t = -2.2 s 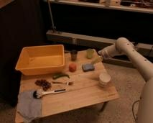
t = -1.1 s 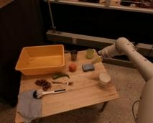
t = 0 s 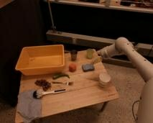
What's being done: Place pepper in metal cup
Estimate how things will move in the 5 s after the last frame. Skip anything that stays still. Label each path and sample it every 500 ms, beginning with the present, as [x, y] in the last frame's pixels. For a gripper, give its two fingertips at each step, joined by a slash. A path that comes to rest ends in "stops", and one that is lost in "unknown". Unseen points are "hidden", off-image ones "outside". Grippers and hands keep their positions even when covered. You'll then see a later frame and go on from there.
robot's right gripper: [91, 62]/[96, 53] [84, 65]/[85, 54] [79, 69]/[79, 57] [75, 74]/[73, 61] [72, 77]/[69, 64] [68, 78]/[66, 65] [65, 77]/[63, 67] [64, 77]/[62, 68] [64, 78]/[63, 69] [64, 77]/[63, 71] [64, 75]/[64, 74]

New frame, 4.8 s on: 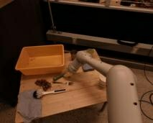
green chili pepper: [61, 77] [62, 74] [67, 66] [76, 54] [76, 47] [77, 46] [78, 46] [78, 48] [78, 50] stops
robot's right gripper: [64, 75]/[64, 74] [65, 73]/[65, 72] [70, 64]/[70, 63] [78, 52]/[78, 51] [79, 46]/[79, 45] [80, 45]/[80, 44] [81, 45]/[81, 44] [81, 46]/[81, 45] [80, 47]/[80, 47] [80, 49]/[80, 46] [80, 52]/[80, 42]

